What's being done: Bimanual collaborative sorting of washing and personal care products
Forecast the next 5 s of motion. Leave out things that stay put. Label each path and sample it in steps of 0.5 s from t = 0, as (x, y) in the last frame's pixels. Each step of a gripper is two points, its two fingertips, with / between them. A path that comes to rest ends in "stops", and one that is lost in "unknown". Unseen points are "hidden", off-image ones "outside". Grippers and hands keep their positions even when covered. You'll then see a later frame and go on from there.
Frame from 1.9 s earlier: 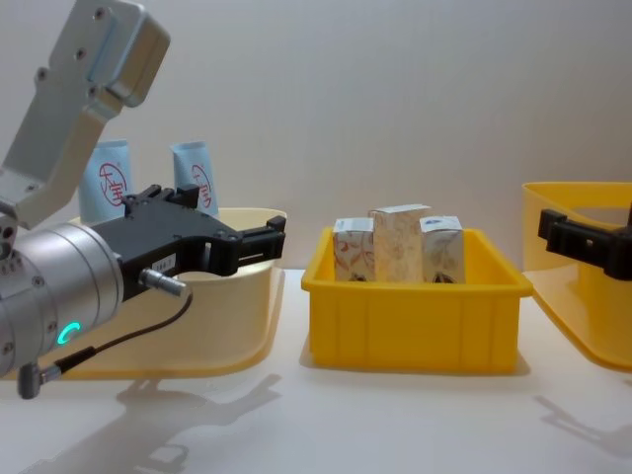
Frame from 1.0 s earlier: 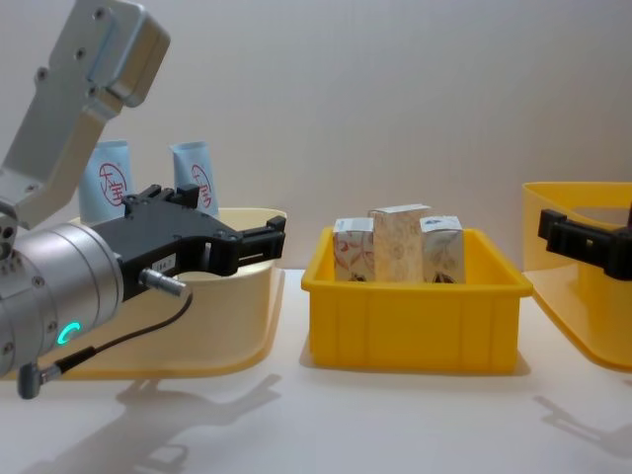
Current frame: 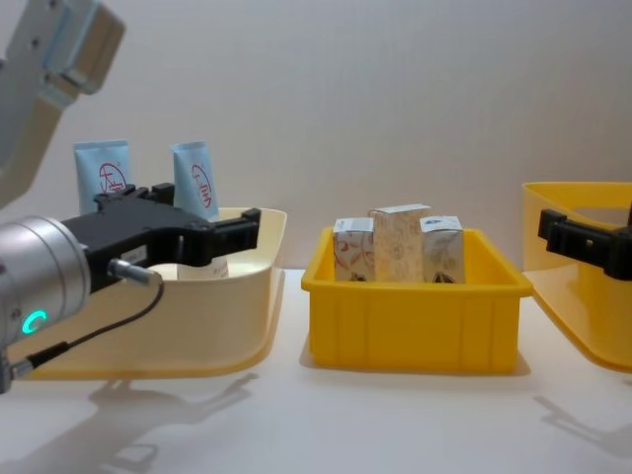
blue and white facial cleanser tube: (200, 227) (200, 227) (200, 227) (200, 227) (202, 227) (210, 228) (217, 222) (211, 205) (213, 126) (239, 75) (296, 65)
left gripper: (253, 227)/(165, 196) (245, 220)/(160, 200) (238, 212)/(154, 205) (241, 207)/(159, 207) (254, 207)/(175, 208) (249, 208)/(193, 208) (238, 199)/(212, 199) (229, 177)/(207, 178) (228, 95)/(207, 99) (252, 39)/(230, 46) (307, 21)/(283, 31)

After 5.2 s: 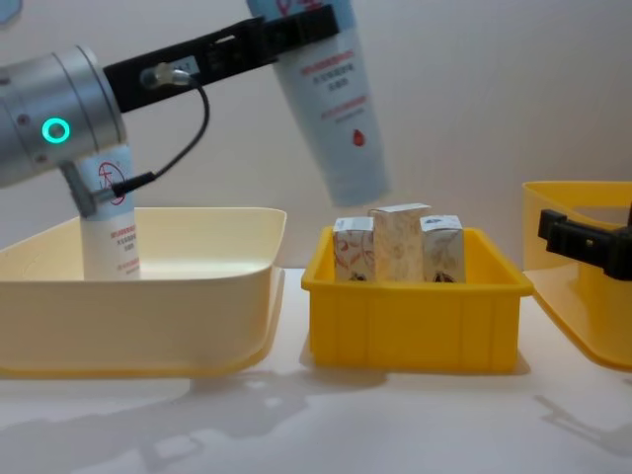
blue and white facial cleanser tube: (323, 66) (377, 77) (396, 84) (398, 88) (392, 95) stops
left gripper: (333, 20)/(307, 31) (389, 29)/(362, 41) (412, 33)/(384, 45) (414, 39)/(386, 50) (410, 47)/(382, 58) stops
right gripper: (546, 225)/(630, 214) (544, 217)/(629, 208) (548, 191)/(624, 188) (570, 146)/(625, 159) (604, 89)/(629, 124) (596, 54)/(628, 90) (541, 69)/(582, 86) (488, 99)/(540, 104) (437, 131)/(502, 125) (386, 163)/(464, 147) (356, 174)/(430, 155)

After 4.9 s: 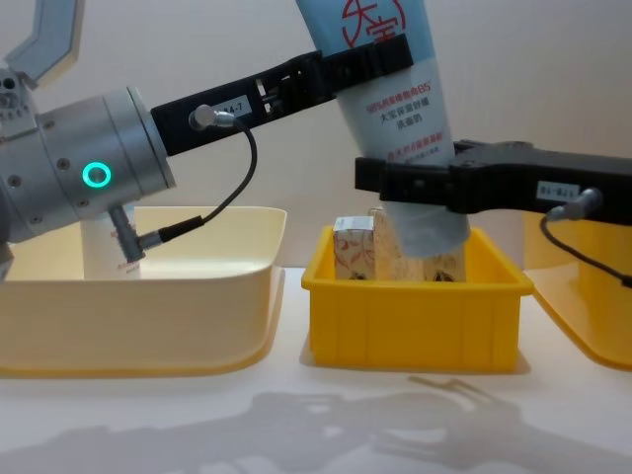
blue and white facial cleanser tube: (390, 97) (385, 97) (384, 97) (386, 97) (388, 97) (434, 79) (545, 49) (607, 14) (630, 24) (630, 88) (630, 143)
left gripper: (408, 50)/(380, 61) (408, 50)/(380, 61) (408, 50)/(380, 61) (413, 47)/(366, 61) (428, 41)/(331, 62) (430, 39)/(316, 63) stops
right gripper: (358, 174)/(434, 154) (345, 174)/(413, 158) (344, 172)/(391, 162) (345, 171)/(384, 164) (348, 170)/(378, 165) (387, 147)/(416, 144) (484, 117)/(507, 117) (554, 70)/(576, 73) (604, 68)/(620, 71) (623, 92)/(630, 94) outside

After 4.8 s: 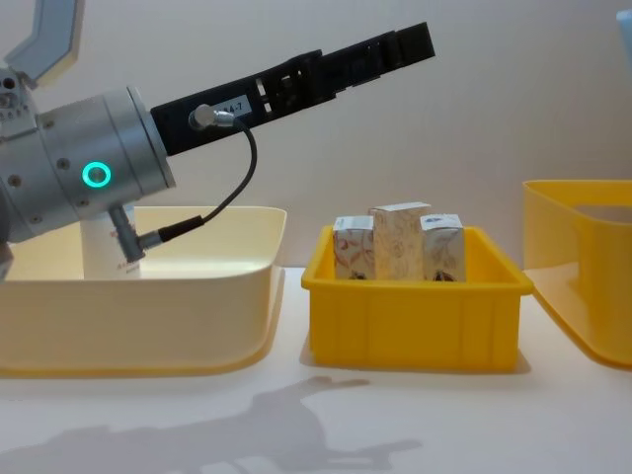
blue and white facial cleanser tube: (630, 130) (630, 163) (630, 185) (630, 207) (626, 215) stops
left gripper: (430, 39)/(316, 63) (430, 39)/(316, 63) (430, 39)/(316, 63) (430, 39)/(316, 63) (430, 39)/(316, 63) (430, 39)/(316, 63) (429, 48)/(317, 70) (422, 82)/(318, 99) (401, 148)/(314, 150) (369, 197)/(291, 182) (331, 223)/(249, 197)
right gripper: outside (630, 184)/(630, 180) (622, 189)/(630, 186) (612, 195)/(630, 192) (606, 161)/(630, 161) (599, 105)/(630, 111) (598, 84)/(630, 92) (588, 98)/(630, 103) (565, 164)/(630, 161) (546, 222)/(630, 211) (545, 225)/(630, 214)

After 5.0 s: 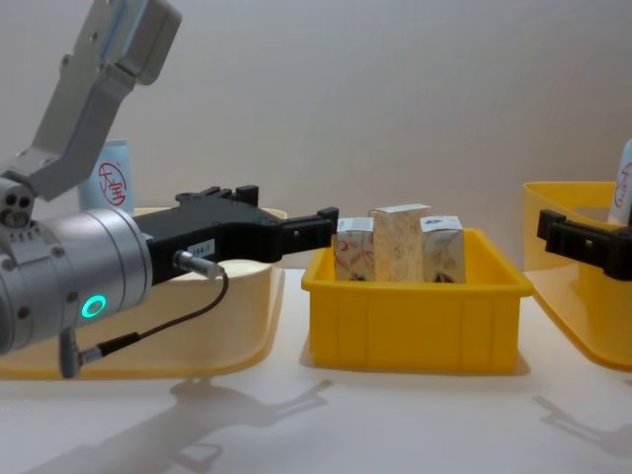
patterned soap box with blue mark: (442, 270) (442, 270) (442, 270) (442, 270) (442, 270) (442, 270) (442, 270) (442, 270) (439, 268) (435, 265) (432, 263)
left gripper: (331, 223)/(249, 197) (289, 235)/(203, 198) (278, 237)/(190, 197) stops
right gripper: (545, 225)/(630, 214) (545, 225)/(630, 214) (528, 213)/(618, 201) (497, 204)/(585, 192) (458, 215)/(543, 199) (429, 231)/(511, 215) (411, 244)/(490, 228) (404, 247)/(481, 232) (407, 244)/(472, 231) (411, 240)/(463, 229) (416, 235)/(453, 227)

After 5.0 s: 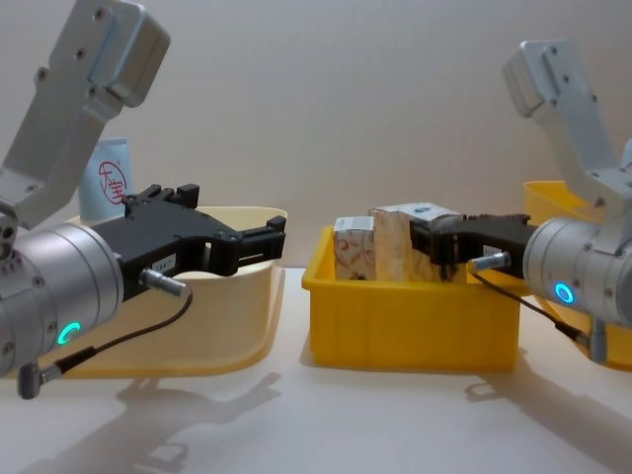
patterned soap box with blue mark: (432, 263) (440, 199) (481, 105) (558, 31) (630, 0) hidden hidden hidden hidden hidden hidden
right gripper: (416, 235)/(453, 227) (426, 172)/(466, 166) (471, 77)/(511, 72) (553, 9)/(592, 8) outside outside outside outside outside outside outside

